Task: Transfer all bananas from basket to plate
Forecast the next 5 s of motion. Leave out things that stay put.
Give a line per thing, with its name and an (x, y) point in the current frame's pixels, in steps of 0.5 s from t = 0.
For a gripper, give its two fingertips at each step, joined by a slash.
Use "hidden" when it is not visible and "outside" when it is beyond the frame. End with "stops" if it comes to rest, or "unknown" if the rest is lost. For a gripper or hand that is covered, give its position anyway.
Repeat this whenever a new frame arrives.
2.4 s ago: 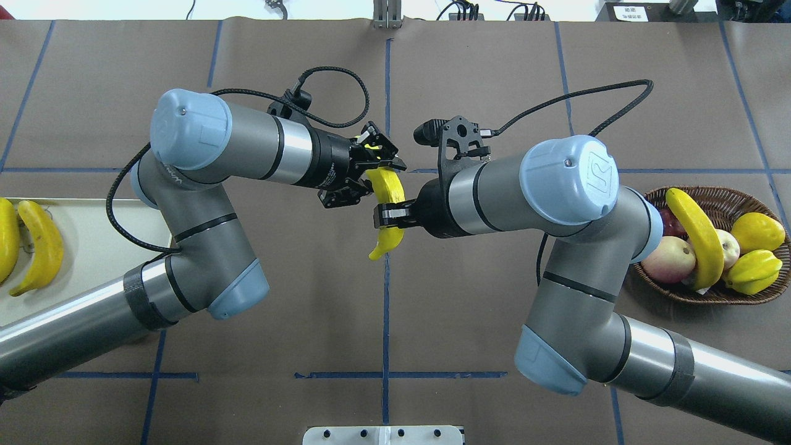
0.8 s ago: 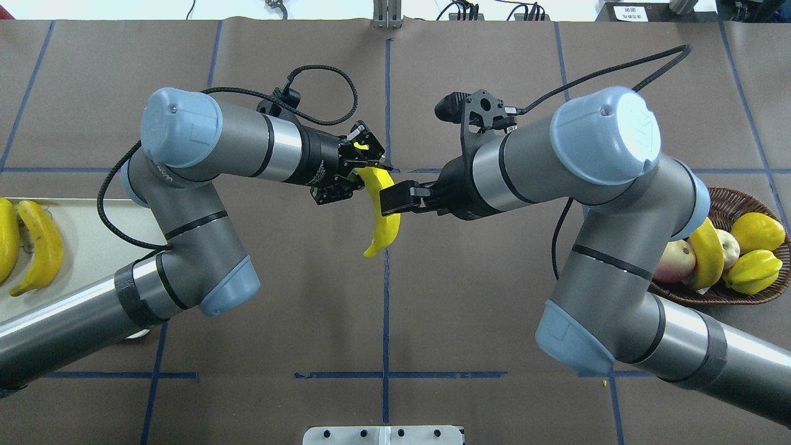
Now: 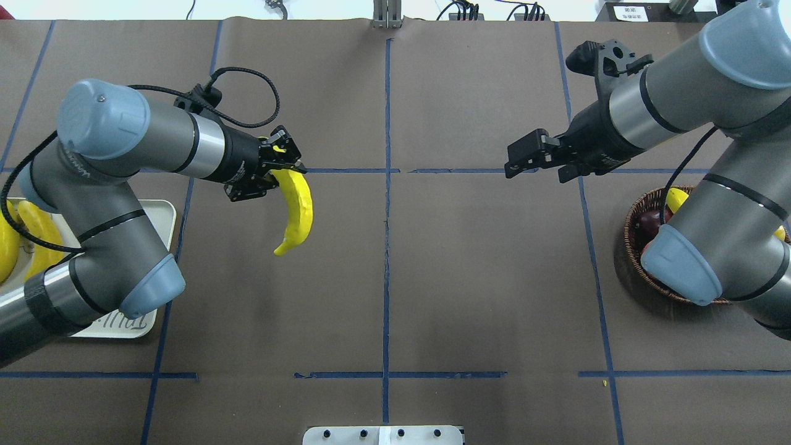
bright yellow banana: (295, 206) (151, 235) (94, 239) (77, 244) (72, 248) stops
robot's left gripper: (262, 195)/(275, 183) (147, 213)/(163, 203) (81, 215)/(98, 206) (64, 225)/(82, 216) (5, 214)/(50, 192) (13, 184)/(56, 160) (19, 178)/(62, 153) (25, 174)/(68, 148) (26, 175)/(69, 148) stops
robot's right gripper: (533, 176)/(581, 177) (603, 184)/(649, 176) (620, 186)/(665, 174) (620, 185)/(665, 174) (623, 187)/(668, 175) (658, 210)/(704, 195) (707, 237)/(754, 222) (699, 254)/(741, 242) (696, 260)/(733, 249) (700, 259)/(723, 253) (704, 245)/(722, 239)

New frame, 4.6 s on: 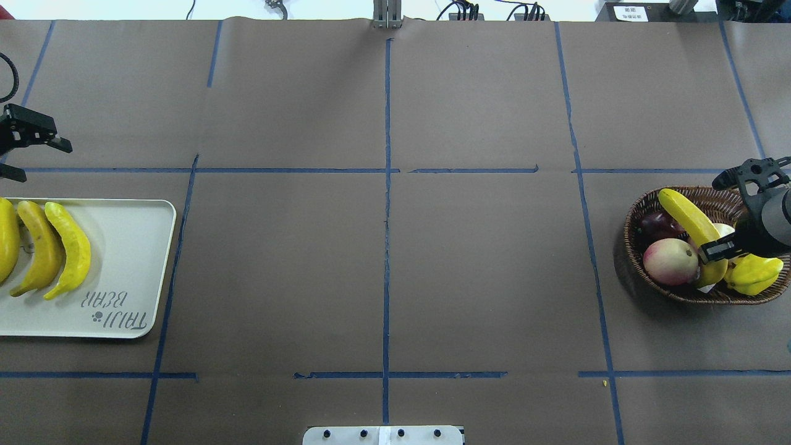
golden yellow banana: (698, 232) (696, 220) (670, 186) (582, 162) (490, 163) (393, 186) (368, 205) (366, 211) (361, 211) (304, 205) (167, 217)
pink-red apple: (670, 261) (667, 257) (658, 242) (658, 242) (658, 242) (658, 242) (658, 242) (658, 242) (658, 242) hidden hidden
dark red mango: (667, 226) (670, 222) (678, 214) (681, 214) (681, 214) (681, 214) (681, 214) (681, 214) (681, 214) hidden hidden
robot's left gripper: (26, 175)/(69, 149) (36, 179)/(78, 152) (103, 196)/(143, 174) (199, 196)/(237, 170) (286, 196)/(324, 163) (333, 182)/(367, 140) (348, 189)/(381, 148) (362, 191)/(381, 167) (358, 182)/(370, 168) (283, 174)/(293, 161) (153, 192)/(164, 181)
robot's right gripper: (701, 258)/(720, 253) (706, 237)/(724, 232) (660, 196)/(677, 191) (551, 189)/(567, 186) (450, 197)/(466, 194) (388, 219)/(406, 217) (363, 237)/(381, 235) (358, 239)/(378, 237) (371, 225)/(419, 223) (444, 194)/(495, 198) (526, 189)/(576, 184)

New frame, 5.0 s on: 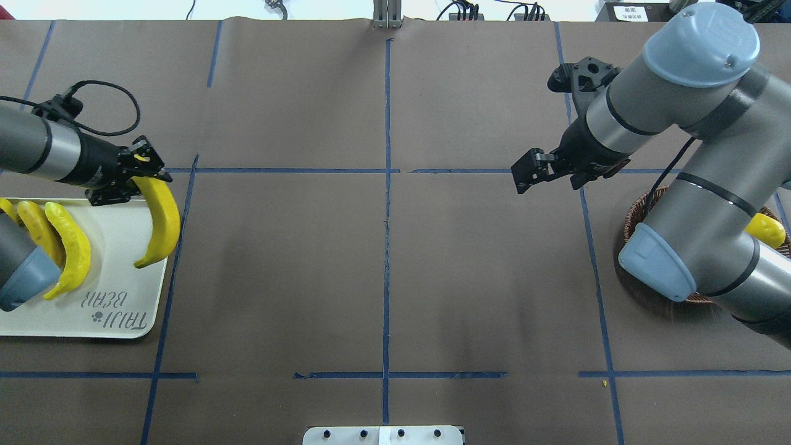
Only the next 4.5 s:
golden yellow banana: (161, 218) (106, 244) (97, 246) stops
robot's left gripper: (149, 193)/(160, 182) (87, 216)/(102, 207) (27, 215)/(72, 197) outside/(1, 187) outside outside outside outside stops
robot's right gripper: (529, 189)/(579, 183) (574, 190)/(622, 179) (605, 186)/(652, 173) (695, 180)/(740, 159) (785, 177)/outside outside outside outside stops

